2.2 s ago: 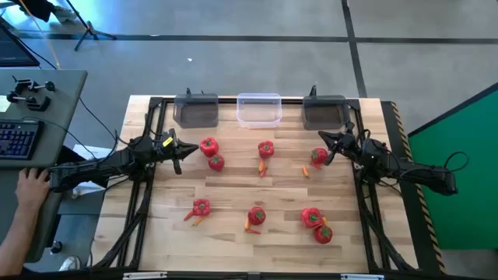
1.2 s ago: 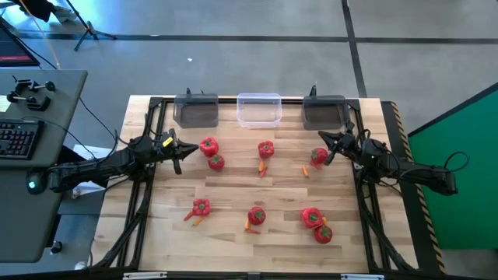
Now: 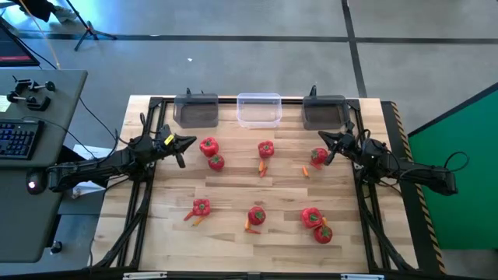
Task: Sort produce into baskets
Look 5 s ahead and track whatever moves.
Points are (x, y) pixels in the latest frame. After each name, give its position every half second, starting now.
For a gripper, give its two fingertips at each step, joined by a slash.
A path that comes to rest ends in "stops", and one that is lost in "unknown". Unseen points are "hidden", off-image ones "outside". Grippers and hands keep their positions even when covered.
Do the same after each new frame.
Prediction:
small red bell pepper: (266, 149) (266, 149) (266, 149) (266, 149) (266, 149) (266, 149) (266, 149) (266, 149) (266, 149) (266, 149) (267, 137)
robot's right gripper: (318, 132)/(318, 132) (318, 132)/(318, 132) (318, 132)/(318, 132) (319, 132)/(319, 132) (319, 132)/(319, 132) (313, 139)/(315, 133) (301, 145)/(305, 136) (279, 147)/(284, 138) (266, 145)/(271, 136) (264, 146)/(265, 143) (264, 145)/(264, 144)

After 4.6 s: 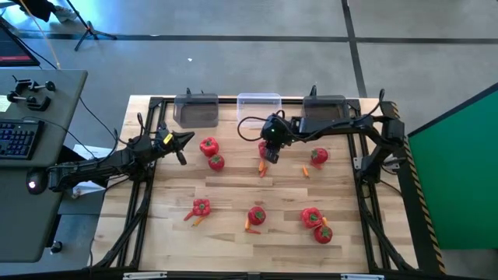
small red bell pepper: (266, 149) (267, 133) (268, 118) (269, 105) (270, 104) (270, 104) (271, 103) hidden hidden hidden (272, 103)
robot's right gripper: (264, 146)/(265, 144) (264, 141)/(264, 141) (266, 103)/(266, 103) (267, 101)/(267, 101) (269, 102)/(269, 101) (269, 102)/(272, 95) (258, 106)/(261, 96) (237, 129)/(238, 119) (212, 144)/(213, 135) (208, 147)/(210, 138) (207, 145)/(208, 141)

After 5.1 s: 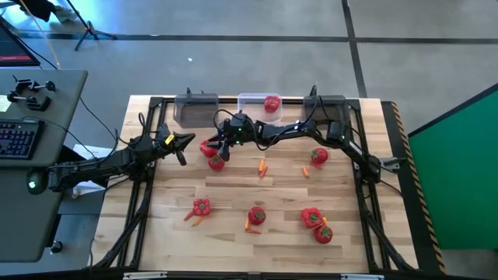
large red bell pepper: (209, 148) (207, 149) (205, 139) (213, 138) (216, 138) stops
robot's right gripper: (207, 145)/(208, 141) (209, 144)/(209, 144) (207, 135)/(207, 135) (216, 137)/(216, 137) (219, 137)/(219, 137) (220, 140)/(222, 133) (217, 136)/(219, 131) (215, 136)/(217, 129) (216, 134)/(216, 134) (217, 135)/(217, 134) (217, 137)/(220, 130)

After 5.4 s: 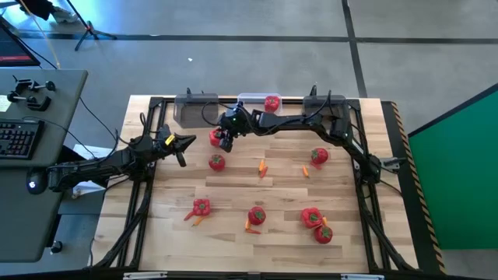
large red bell pepper: (218, 138) (222, 126) (226, 115) (237, 104) (246, 102) (247, 105) (249, 104) (250, 105) (249, 105) (249, 105) hidden
robot's right gripper: (215, 136)/(217, 131) (215, 134)/(215, 133) (217, 121)/(217, 121) (240, 97)/(240, 97) (244, 100)/(244, 100) (244, 101)/(244, 101) (246, 98)/(246, 98) (247, 101)/(248, 98) (246, 103)/(249, 97) (244, 100)/(247, 93) (245, 108)/(246, 103)

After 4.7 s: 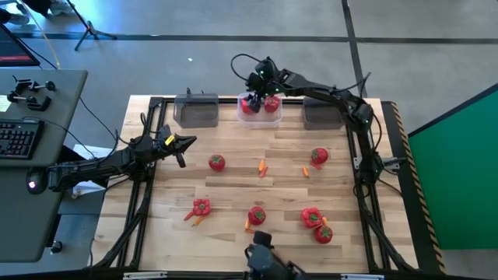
red tomato: (217, 163) (217, 163) (217, 163) hidden (228, 126) (230, 122) stops
robot's right gripper: (244, 99)/(246, 91) (240, 116)/(240, 115) (224, 142)/(224, 142) (213, 163)/(213, 163) (208, 173)/(208, 173) (211, 180)/(211, 180) (231, 172)/(231, 172) (275, 182)/(275, 182) (307, 210)/(309, 203) (318, 220)/(320, 212) (317, 220)/(318, 214)

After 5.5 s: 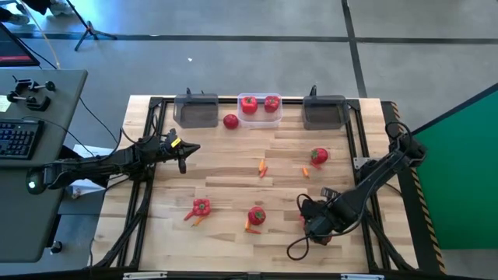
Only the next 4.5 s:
large red bell pepper: (310, 219) (299, 205) (288, 191) (274, 147) (267, 118) (270, 112) stops
robot's right gripper: (316, 221)/(317, 215) (316, 220)/(316, 218) (308, 207)/(308, 207) (280, 144)/(280, 144) (272, 117)/(272, 117) (275, 111)/(275, 111) (274, 114)/(274, 114) (273, 115)/(274, 113) (270, 113)/(273, 108) (252, 110)/(252, 110)

